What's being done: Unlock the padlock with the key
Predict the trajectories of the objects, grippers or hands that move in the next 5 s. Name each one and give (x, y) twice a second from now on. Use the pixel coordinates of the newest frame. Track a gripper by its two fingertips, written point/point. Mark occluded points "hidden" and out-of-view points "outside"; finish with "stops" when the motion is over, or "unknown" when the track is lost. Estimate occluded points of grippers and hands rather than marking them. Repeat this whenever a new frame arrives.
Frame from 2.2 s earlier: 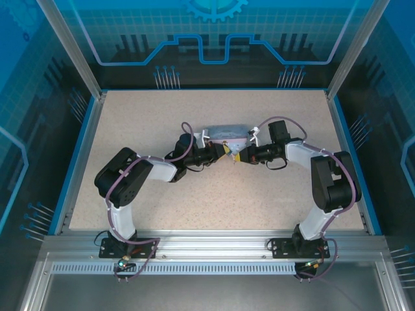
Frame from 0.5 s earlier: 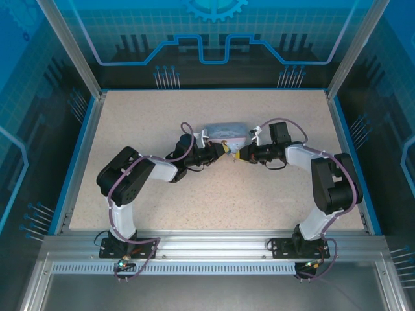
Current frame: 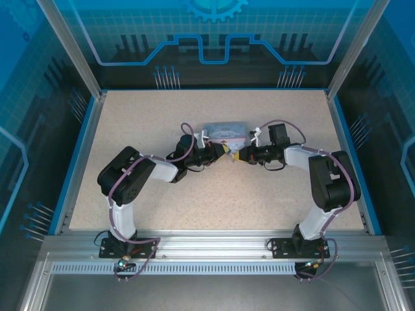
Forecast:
light blue tin box: (225, 137) (225, 137) (227, 137) (227, 137) (228, 138) (230, 139) (231, 141) stops
robot's right gripper: (235, 157)/(235, 157) (235, 158)/(235, 158) (236, 157)/(236, 157) (236, 156)/(236, 156) (233, 157)/(233, 157) (234, 157)/(236, 158) (238, 157)/(242, 159) (237, 168)/(244, 164) (234, 168)/(239, 165) (232, 167)/(235, 164) (233, 165)/(234, 164)

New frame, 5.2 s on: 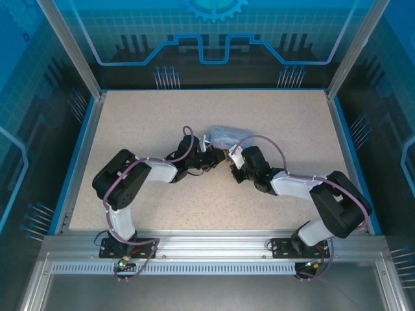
light blue tin box: (230, 143) (229, 144) (225, 144) (221, 144) (220, 145) (221, 145) (219, 145) stops
small teal padlock: (227, 156) (226, 157) (222, 157) (219, 157) (219, 157) (222, 159) (218, 158) (214, 158) stops
small silver key: (231, 162) (229, 162) (225, 163) (221, 163) (221, 163) (226, 163) (222, 164) (218, 164) stops
robot's left gripper: (227, 158)/(227, 158) (226, 159)/(226, 158) (223, 159)/(224, 158) (221, 158)/(222, 158) (220, 158)/(221, 157) (222, 158)/(223, 158) (219, 160)/(219, 160) (213, 158)/(214, 158) stops
robot's right gripper: (233, 164)/(233, 164) (232, 165)/(232, 165) (228, 166)/(233, 161) (224, 163)/(229, 159) (224, 162)/(225, 161) (224, 164)/(225, 164) (223, 167)/(226, 163) (226, 170)/(231, 165) (217, 166)/(222, 159) stops

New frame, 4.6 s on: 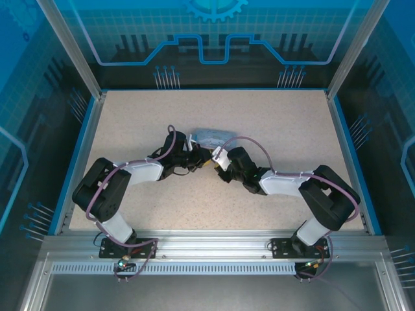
small teal padlock: (212, 157) (212, 157) (214, 158) (216, 159) (219, 160) (216, 163) stops
robot's left gripper: (212, 158)/(213, 157) (213, 158)/(213, 158) (213, 158)/(213, 158) (216, 158)/(216, 157) (217, 160)/(218, 159) (217, 159)/(217, 159) (212, 164)/(212, 164) (207, 165)/(213, 162) (207, 166)/(214, 161) (197, 169)/(207, 162) (184, 143)/(198, 136)
robot's right gripper: (217, 165)/(219, 162) (216, 165)/(220, 161) (216, 163)/(217, 162) (219, 164)/(219, 163) (220, 166)/(220, 166) (219, 168)/(222, 165) (233, 165)/(240, 161) (232, 163)/(241, 160) (228, 156)/(238, 154) (226, 148)/(240, 147) (225, 149)/(243, 150)

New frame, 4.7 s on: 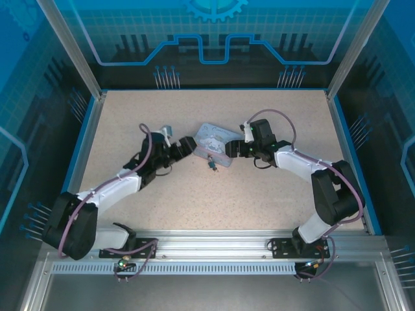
robot's left gripper: (182, 151)/(195, 143) (191, 148)/(203, 141) (200, 152)/(211, 147) (194, 141)/(206, 137) (207, 126)/(218, 122) (214, 128)/(223, 122) stops
robot's right gripper: (228, 149)/(244, 148) (223, 151)/(241, 153) (222, 143)/(240, 144) (235, 144)/(255, 143) (211, 168)/(226, 169) (212, 165)/(223, 167) (214, 164)/(224, 165) (215, 162)/(224, 163) (217, 162)/(223, 163) (217, 165)/(227, 167) (231, 167)/(243, 171)

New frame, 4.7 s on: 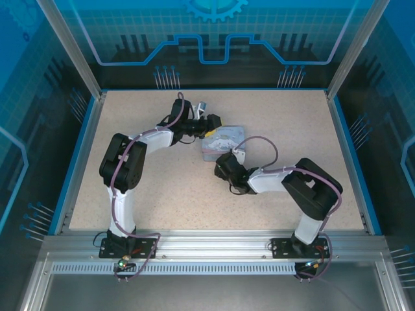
light blue tin box: (224, 143) (221, 141) (218, 139) stops
small teal padlock: hidden hidden hidden (224, 155) (224, 155) (223, 155) (224, 155) (227, 153) (237, 149) (235, 169) (228, 196)
small silver key: hidden hidden hidden (222, 160) (222, 160) (221, 161) (223, 161) (225, 158) (236, 155) (234, 176) (229, 203)
robot's left gripper: (215, 130)/(223, 125) (215, 131)/(223, 125) (212, 132)/(220, 126) (213, 133)/(221, 127) (213, 133)/(221, 127) (213, 133)/(221, 127) (213, 133)/(221, 127) (213, 135)/(221, 129) (212, 135)/(221, 130) (206, 130)/(215, 123) (181, 133)/(194, 127)
robot's right gripper: (220, 166)/(231, 169) (227, 161)/(243, 164) (222, 140)/(236, 144) (232, 148)/(239, 151) (225, 152)/(229, 155) (224, 155)/(225, 156) (226, 156)/(227, 156) (230, 152)/(230, 153) (240, 147)/(241, 147) (239, 164)/(240, 164) (228, 199)/(229, 199)

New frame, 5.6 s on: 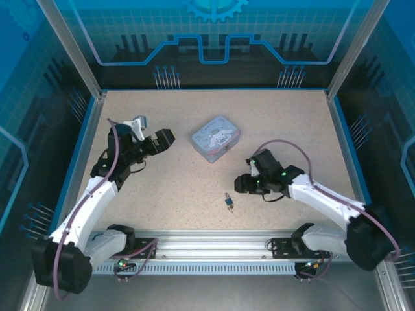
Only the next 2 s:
robot's left gripper: (157, 141)/(173, 134) (129, 151)/(152, 147) (131, 151)/(153, 149) (135, 148)/(156, 148) (135, 146)/(156, 145)
robot's right gripper: (237, 187)/(247, 188) (275, 152)/(299, 153) (276, 154)/(298, 154) (268, 144)/(290, 142) (268, 145)/(290, 142)

